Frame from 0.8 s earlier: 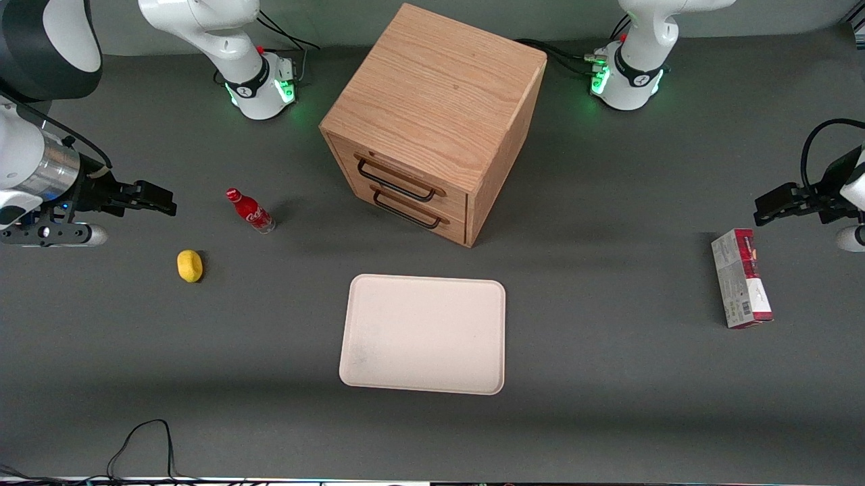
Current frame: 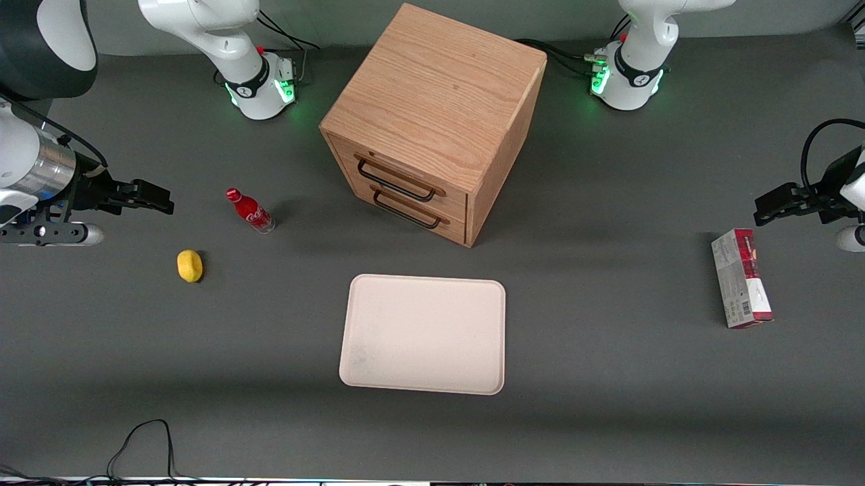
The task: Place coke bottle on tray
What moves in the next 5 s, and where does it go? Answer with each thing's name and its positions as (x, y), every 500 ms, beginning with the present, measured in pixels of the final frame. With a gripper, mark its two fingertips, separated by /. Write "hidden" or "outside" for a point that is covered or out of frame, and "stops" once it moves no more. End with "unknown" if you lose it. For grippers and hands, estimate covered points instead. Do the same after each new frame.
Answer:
gripper: (124, 210)/(171, 209) (126, 198)/(173, 197) (145, 135)/(190, 133) (166, 145)/(208, 143) (203, 178)/(241, 176) (215, 197)/(252, 195) (217, 197)/(253, 195) (220, 197)/(252, 195) (233, 198)/(245, 197) stops

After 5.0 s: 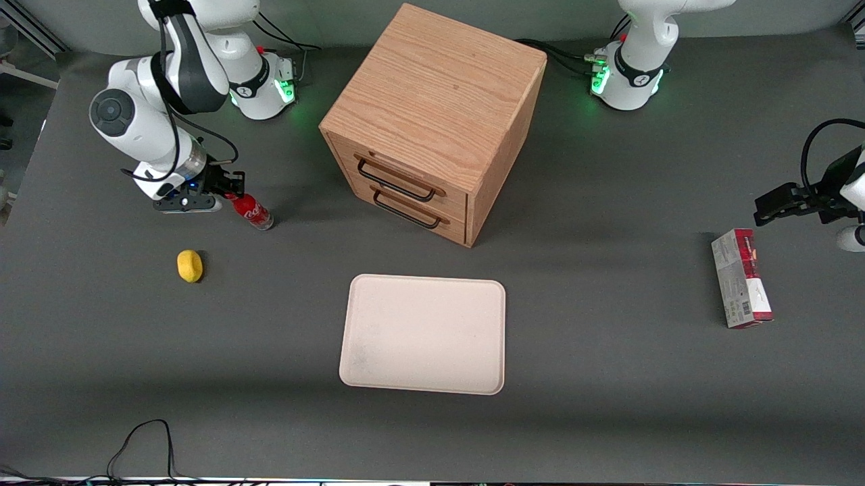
red coke bottle: (249, 209) (216, 203) (190, 205) (192, 222) (249, 266) (304, 299) (352, 330) (353, 350) stops
gripper: (229, 195)/(241, 194) (189, 185)/(203, 185) (150, 185)/(166, 184) (151, 206)/(166, 207) (226, 262)/(241, 264) (309, 302)/(323, 305) (335, 318)/(348, 322) (340, 335)/(352, 339) (340, 338)/(353, 342) (324, 337)/(361, 348) (316, 332)/(356, 345)

